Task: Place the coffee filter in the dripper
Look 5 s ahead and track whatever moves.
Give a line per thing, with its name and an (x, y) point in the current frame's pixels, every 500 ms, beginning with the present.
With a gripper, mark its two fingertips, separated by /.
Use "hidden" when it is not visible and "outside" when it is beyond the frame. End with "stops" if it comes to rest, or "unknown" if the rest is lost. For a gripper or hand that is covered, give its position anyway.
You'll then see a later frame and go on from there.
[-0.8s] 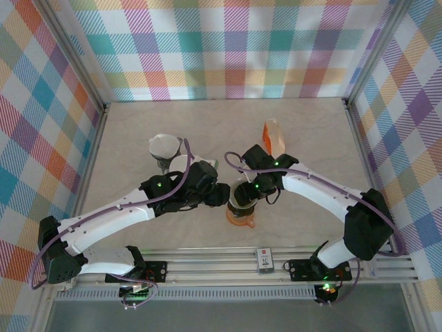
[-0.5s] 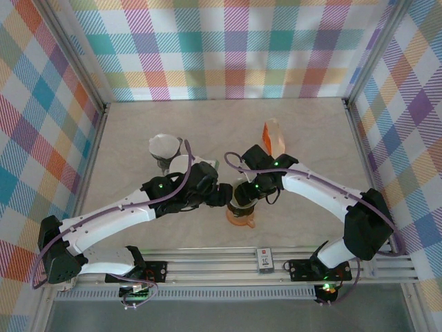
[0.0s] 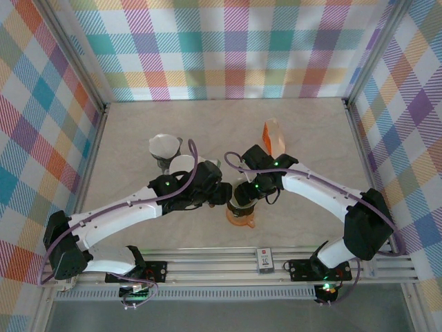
robot's left gripper: (210, 189)/(227, 191) (210, 191)/(226, 192) (210, 191)/(226, 193) (210, 191)/(226, 193) (211, 192)/(225, 193) (211, 192)/(226, 193) (208, 191)/(227, 192) (198, 181)/(218, 181) (152, 175)/(164, 169) (141, 181)/(144, 177) (151, 170)/(151, 170)
robot's right gripper: (240, 200)/(256, 193) (239, 197)/(255, 190) (238, 197)/(254, 190) (239, 197)/(255, 191) (250, 186)/(268, 179) (250, 182)/(269, 174) (250, 175)/(270, 167) (251, 173)/(271, 166) (248, 177)/(268, 169) (250, 177)/(270, 170) (252, 176)/(272, 169)

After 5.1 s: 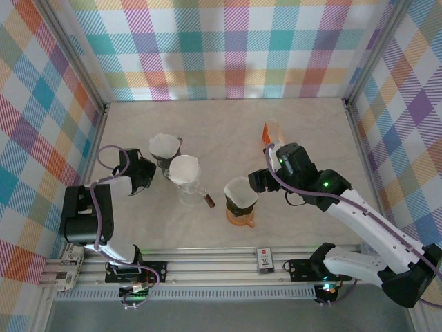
grey lined dripper on glass server: (166, 154) (178, 151) (193, 149) stops
robot's left gripper: (153, 169)/(153, 169) (169, 163)/(169, 163) (182, 154)/(183, 154) (160, 161)/(162, 157) (133, 153)/(147, 134) (126, 157)/(150, 149) (128, 169)/(152, 162) (132, 165)/(155, 159) (134, 168)/(157, 163) stops
robot's right gripper: (252, 176)/(272, 169) (252, 177)/(273, 170) (253, 179)/(273, 171) (254, 177)/(275, 170) (257, 174)/(283, 167) (259, 171)/(285, 165) (265, 168)/(292, 164) (277, 160)/(304, 158) (294, 157)/(319, 158) (293, 161)/(315, 161) (291, 159)/(314, 158)

